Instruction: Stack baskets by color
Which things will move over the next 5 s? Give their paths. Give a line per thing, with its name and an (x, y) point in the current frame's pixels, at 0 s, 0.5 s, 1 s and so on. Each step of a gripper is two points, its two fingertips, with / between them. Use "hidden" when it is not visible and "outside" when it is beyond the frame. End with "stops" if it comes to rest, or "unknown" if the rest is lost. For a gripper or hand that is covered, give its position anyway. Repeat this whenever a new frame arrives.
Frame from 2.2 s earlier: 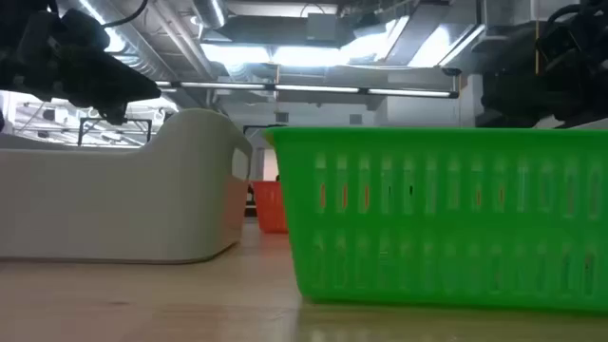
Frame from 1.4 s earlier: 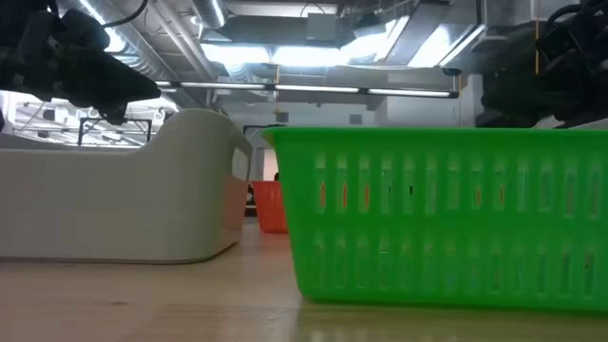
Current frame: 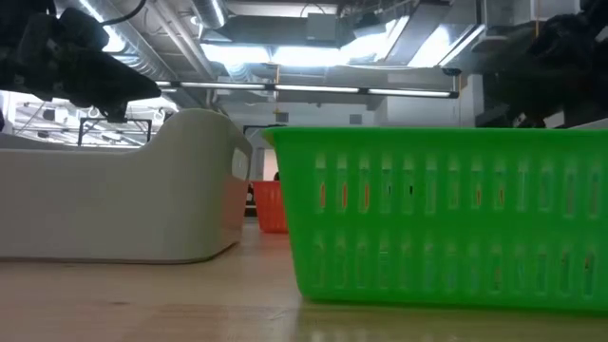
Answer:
robot's left gripper: (161, 89)/(157, 84) (159, 28)/(156, 21) (166, 42)/(163, 35) (194, 82)/(193, 77) (153, 170)/(154, 171) (277, 167)/(280, 168) (254, 134)/(254, 135) (188, 130)/(189, 132) (180, 151)/(182, 153) (206, 217)/(209, 220) (208, 183)/(209, 186)
robot's right gripper: (497, 74)/(486, 89) (501, 16)/(488, 33) (507, 9)/(491, 26) (495, 26)/(482, 41) (491, 35)/(479, 49) (492, 37)/(479, 52) (491, 35)/(478, 51) (466, 41)/(460, 53) (456, 85)/(454, 92) (452, 90)/(451, 96) (453, 90)/(451, 97)

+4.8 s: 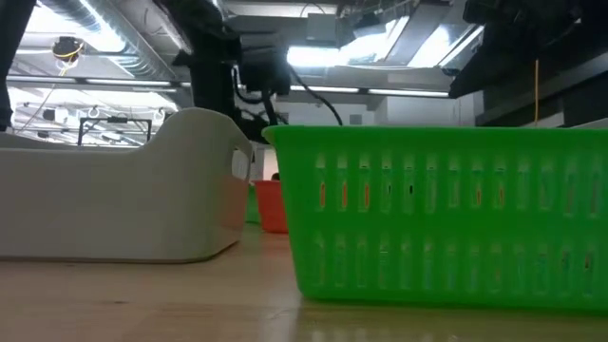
red plastic basket: (313, 206) (330, 208) (346, 209) (359, 210) stops
robot's left gripper: (227, 201)/(229, 203) (214, 187)/(215, 188) (308, 168)/(308, 168) (275, 129)/(275, 129) (205, 92)/(205, 92) (171, 108)/(171, 107) (165, 93)/(164, 91) (164, 116)/(162, 113) (162, 122)/(161, 119) stops
robot's right gripper: (453, 90)/(451, 96) (453, 90)/(451, 97) (453, 90)/(451, 97) (443, 103)/(443, 110) (437, 104)/(436, 113) (415, 84)/(414, 91) (408, 125)/(406, 129) (405, 168)/(399, 169) (413, 191)/(406, 192) (344, 162)/(349, 164) (346, 186)/(355, 186)

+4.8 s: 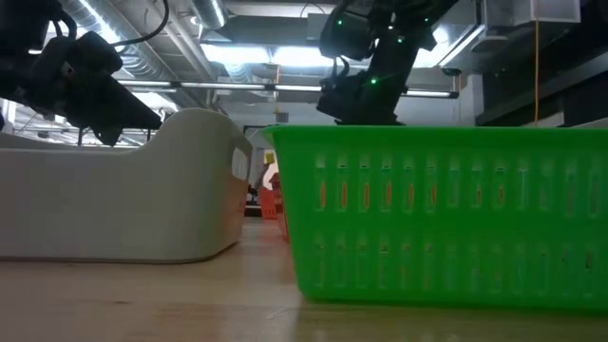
robot's right gripper: (344, 173)/(352, 174) (351, 207)/(359, 206) (349, 203)/(349, 203) (363, 125)/(363, 125) (362, 143)/(362, 143) (368, 174)/(368, 174) (372, 188)/(372, 187) (375, 189)/(374, 188) (381, 163)/(380, 163) (434, 134)/(433, 137) (510, 105)/(507, 109)

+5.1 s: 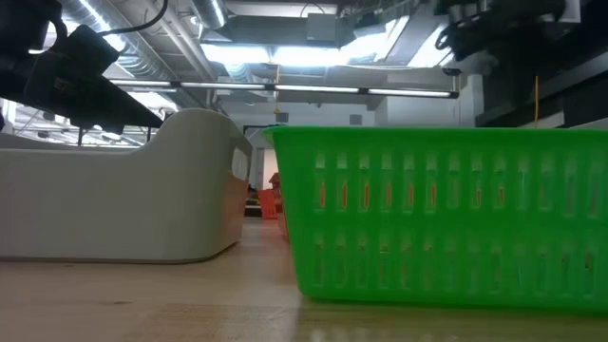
red plastic basket: (486, 204) (486, 204) (486, 204) (473, 204) (465, 204) (465, 204) (465, 204) (461, 204) (456, 204) stops
robot's left gripper: (163, 121)/(160, 120) (163, 121)/(160, 120) (164, 122)/(162, 120) (164, 122)/(162, 121) (164, 122)/(162, 121) (164, 122)/(162, 121) (164, 122)/(162, 121) (164, 122)/(162, 121) (164, 122)/(162, 121) (164, 122)/(162, 121) (167, 111)/(166, 109)
robot's right gripper: (526, 103)/(523, 108) (544, 109)/(535, 120) (520, 183)/(524, 184) (451, 218)/(455, 218) (387, 166)/(387, 170) (443, 194)/(441, 197) (454, 196)/(452, 192) (449, 189)/(448, 186) (435, 171)/(435, 172) (438, 183)/(438, 184) (425, 178)/(425, 179)

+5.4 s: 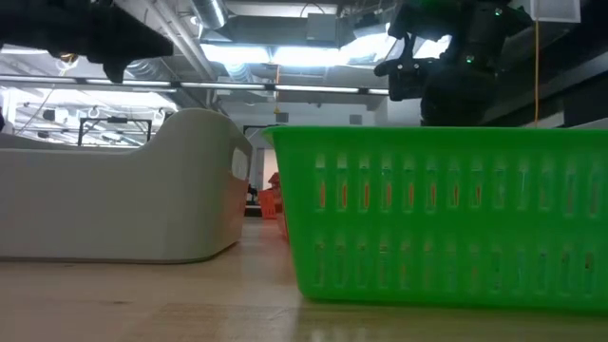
red plastic basket: (451, 204) (449, 204) (447, 204) (413, 196) (358, 181) (303, 167) (303, 181) (302, 194) (299, 201) stops
robot's left gripper: (174, 49)/(174, 45) (162, 102)/(161, 100) stops
robot's right gripper: (425, 178)/(425, 179) (436, 197)/(437, 196) (432, 208)/(432, 208) (364, 123)/(364, 123) (309, 79)/(309, 79) (303, 160)/(303, 160) (308, 174)/(308, 174) (308, 175)/(308, 174) (322, 126)/(319, 133) (328, 180)/(323, 183) (332, 182)/(328, 185)

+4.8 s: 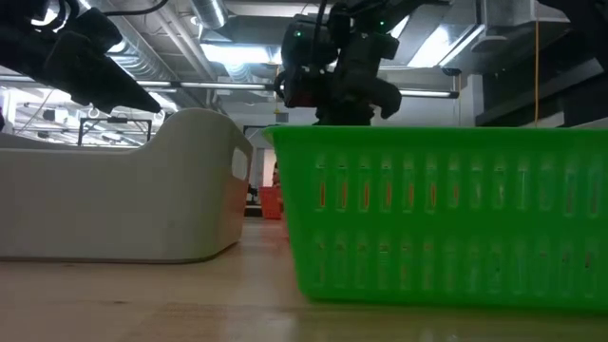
red plastic basket: (364, 211) (364, 211) (364, 211) (364, 211) (364, 211) (361, 208) (290, 74) (287, 103) (284, 132) (301, 161) (306, 167)
robot's right gripper: (329, 181)/(324, 184) (338, 175)/(334, 179) (344, 174)/(339, 176) (345, 175)/(341, 177) (373, 214)/(368, 214) (369, 210)/(368, 210) (303, 86)/(303, 86) (283, 95)/(283, 95) (285, 138)/(285, 138) (314, 160)/(314, 160) (317, 163)/(317, 163)

